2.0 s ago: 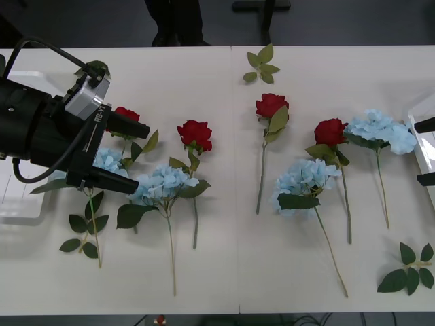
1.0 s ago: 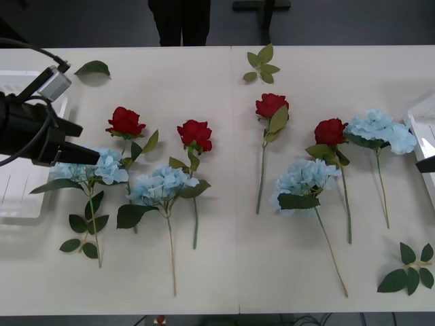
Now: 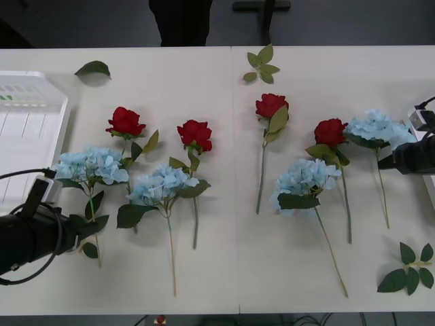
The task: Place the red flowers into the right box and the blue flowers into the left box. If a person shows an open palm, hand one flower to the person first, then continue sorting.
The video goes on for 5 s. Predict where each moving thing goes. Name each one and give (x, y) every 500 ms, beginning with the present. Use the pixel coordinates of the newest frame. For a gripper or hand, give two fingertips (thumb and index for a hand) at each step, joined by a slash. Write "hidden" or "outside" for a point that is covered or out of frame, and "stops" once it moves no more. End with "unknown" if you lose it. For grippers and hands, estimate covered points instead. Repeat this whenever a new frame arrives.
blue hydrangea flower: (88, 183) (88, 183) (88, 183) (88, 183) (97, 167) (118, 128) (26, 67) (1, 83) (7, 111) (8, 126) (8, 126)
blue hydrangea flower: (379, 145) (379, 145) (379, 145) (379, 145) (381, 130) (389, 91) (342, 57) (296, 24) (284, 29) (279, 30) (281, 34)
dark green leaf sprig: (86, 227) (86, 227) (86, 227) (86, 227) (90, 224) (100, 216) stops
left gripper: (94, 224)/(99, 227) (126, 216)/(131, 219) (107, 205)/(111, 208) (104, 198)/(109, 200) (108, 184)/(111, 187) (124, 149)/(126, 152) (26, 90)/(29, 92) outside outside (1, 113)/(6, 118) (52, 117)/(56, 121)
right gripper: (384, 162)/(378, 165) (366, 170)/(358, 173) (372, 178)/(358, 180) (379, 176)/(368, 177) (382, 161)/(377, 163) (396, 129)/(393, 132) (332, 107)/(331, 111) (266, 63)/(265, 69) (251, 66)/(250, 72) (246, 64)/(245, 70) (278, 4)/(275, 10)
person's hand: outside outside outside outside outside outside outside outside (177, 42)/(210, 60) (189, 85)/(222, 106) (194, 96)/(225, 115)

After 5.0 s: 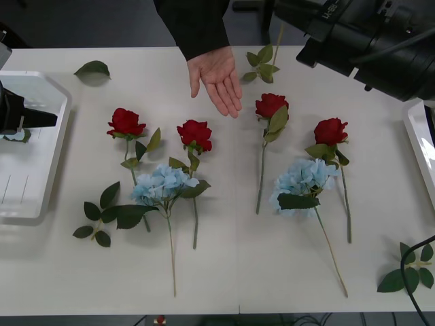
blue hydrangea flower: (281, 34) (295, 17) (283, 12) (271, 6) hidden hidden hidden hidden hidden hidden hidden
red rose: (133, 145) (133, 145) (133, 145) (133, 145) (133, 145) (133, 145) (133, 145) (133, 145) (133, 145) (132, 147) (135, 125)
left gripper: (52, 117)/(56, 121) (52, 117)/(56, 121) (51, 117)/(56, 121) (51, 117)/(56, 121) (51, 117)/(56, 121) (68, 131)/(74, 136) (128, 164)/(133, 167) (135, 164)/(140, 168) (129, 162)/(154, 157) (138, 158)/(142, 158) (140, 134)/(143, 137)
right gripper: (278, 4)/(275, 10) (292, 0)/(289, 0) (287, 0)/(278, 0) (281, 0)/(267, 0) (276, 0)/(261, 8) (326, 55)/(306, 91) (371, 159)/(365, 163) (356, 177)/(347, 180) (349, 173)/(332, 172) (344, 174)/(334, 175) (345, 173)/(338, 174)
person's hand: (194, 96)/(225, 115) (197, 91)/(232, 109) (226, 56)/(257, 78) (256, 21)/(283, 47) outside outside outside outside outside outside outside

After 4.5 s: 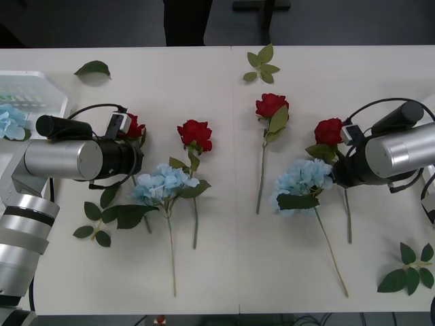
red rose: (132, 147) (135, 125) (137, 103) (197, 89) (268, 103) (295, 83) (301, 76) (307, 69) (310, 67) stops
red rose: (332, 156) (336, 157) (341, 157) (404, 117) hidden hidden hidden hidden hidden hidden hidden
left gripper: (138, 158)/(142, 158) (140, 134)/(143, 137) (143, 111)/(144, 115) (207, 107)/(209, 112) (278, 124)/(279, 129) (301, 107)/(303, 111) (309, 96)/(311, 101) (318, 86)/(319, 91) (321, 82)/(322, 87) stops
right gripper: (344, 174)/(334, 175) (345, 173)/(338, 174) (347, 173)/(342, 174) (412, 136)/(408, 138) outside outside outside (430, 149)/(434, 178) (408, 143)/(420, 177) (377, 153)/(386, 178) (355, 203)/(355, 208)
person's hand: outside outside outside outside outside outside outside (194, 34)/(213, 37) (200, 84)/(229, 96) (203, 123)/(235, 140) (203, 124)/(236, 142)

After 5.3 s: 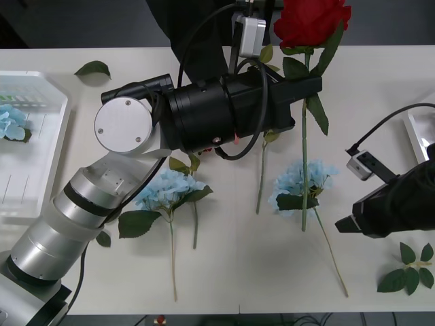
blue hydrangea flower: (306, 199) (306, 199) (308, 198) (310, 198) (314, 195) (327, 180) (355, 123) (371, 50) (363, 15) hidden hidden
right gripper: (344, 224)/(336, 227) (332, 234)/(313, 236) (330, 233)/(317, 235) (328, 233)/(321, 234) (330, 230)/(325, 231) (341, 217)/(337, 219) (360, 166)/(356, 168) (363, 93)/(359, 95) (343, 35)/(340, 37) (330, 6)/(327, 8) (330, 0)/(323, 3)
person's hand: (203, 124)/(236, 143) (202, 124)/(235, 142) (201, 124)/(234, 143) (201, 125)/(233, 143) (200, 125)/(232, 144) (199, 126)/(232, 144) (199, 126)/(231, 144) (202, 124)/(235, 143) (230, 98)/(264, 118) (290, 39)/(321, 62) (302, 19)/(329, 40)

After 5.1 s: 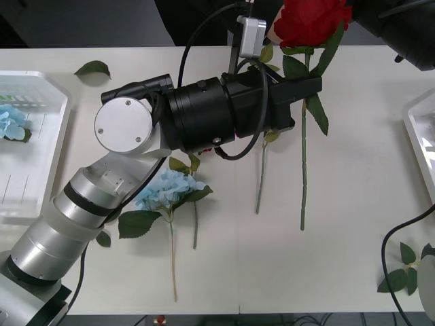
red rose: (310, 67) (310, 67) (310, 67) (310, 67) (310, 67) (310, 66) (310, 66) (310, 65) (313, 62) (337, 58) hidden
left gripper: (321, 82)/(322, 87) (321, 82)/(322, 87) (321, 82)/(322, 87) (321, 82)/(322, 87) (321, 82)/(322, 87) (321, 82)/(322, 87) (321, 81)/(323, 86) (320, 81)/(324, 88) (313, 81)/(331, 98) (271, 88)/(294, 119) (168, 117)/(189, 142)
right gripper: (330, 0)/(323, 3) (330, 0)/(315, 8) (356, 22)/(326, 43) (376, 70)/(343, 96) (370, 110)/(357, 142) (349, 140)/(352, 171) (316, 160)/(319, 179) (289, 175)/(293, 184) (292, 175)/(294, 182) (314, 170)/(315, 176) outside
person's hand: (302, 17)/(328, 37) (293, 6)/(312, 23) outside outside outside outside outside outside outside outside outside

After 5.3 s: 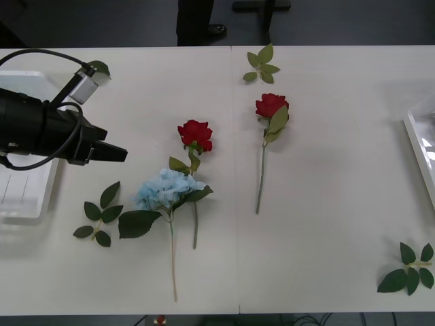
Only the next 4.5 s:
blue hydrangea flower: (165, 209) (165, 209) (165, 209) (165, 209) (165, 209) (164, 208) (157, 200) (144, 160) (132, 119) (76, 87)
red rose: (271, 130) (271, 130) (271, 130) (271, 130) (271, 130) (271, 130) (271, 130) (273, 130) (275, 130) (284, 132)
left gripper: (107, 134)/(126, 156) (105, 181)/(114, 184) (151, 213)/(161, 213) (158, 221)/(170, 220) (166, 221)/(180, 217) (170, 217)/(186, 210) (167, 207)/(172, 206) (155, 169)/(159, 169) (142, 131)/(146, 132) (83, 101)/(87, 103)
right gripper: outside outside outside outside (367, 162)/(358, 164) (305, 161)/(290, 162) (274, 160)/(258, 160) (272, 161)/(260, 161) (269, 161)/(263, 161) (278, 161)/(273, 161)

